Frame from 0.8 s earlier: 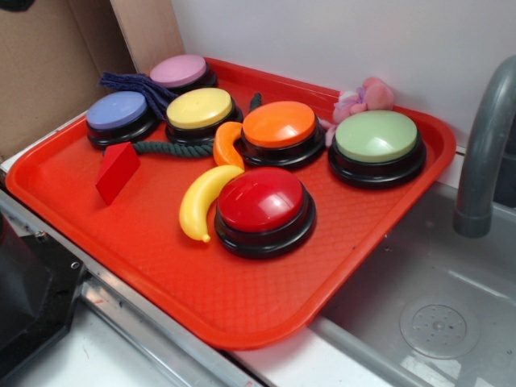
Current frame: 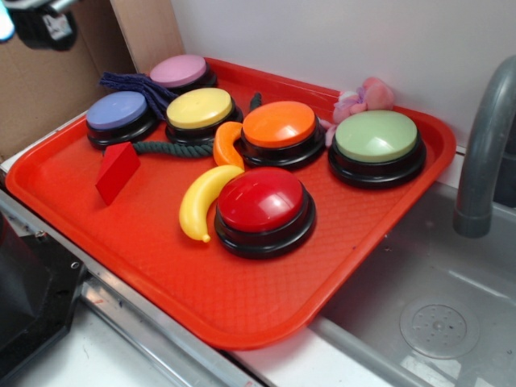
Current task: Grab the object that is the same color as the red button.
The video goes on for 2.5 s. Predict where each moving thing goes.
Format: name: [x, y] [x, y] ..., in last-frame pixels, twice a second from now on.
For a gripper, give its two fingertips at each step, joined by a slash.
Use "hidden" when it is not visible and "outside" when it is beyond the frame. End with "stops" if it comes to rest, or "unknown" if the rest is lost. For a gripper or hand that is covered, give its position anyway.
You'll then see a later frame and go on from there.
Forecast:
red wooden block: [117, 171] [117, 171] [117, 171] [116, 172] [110, 157] [99, 105]
robot's right gripper: [11, 40]/[61, 44] [51, 86]/[107, 84] [93, 143]/[147, 142] [107, 175]/[157, 175] [114, 170]/[144, 171] [122, 109]/[152, 112]

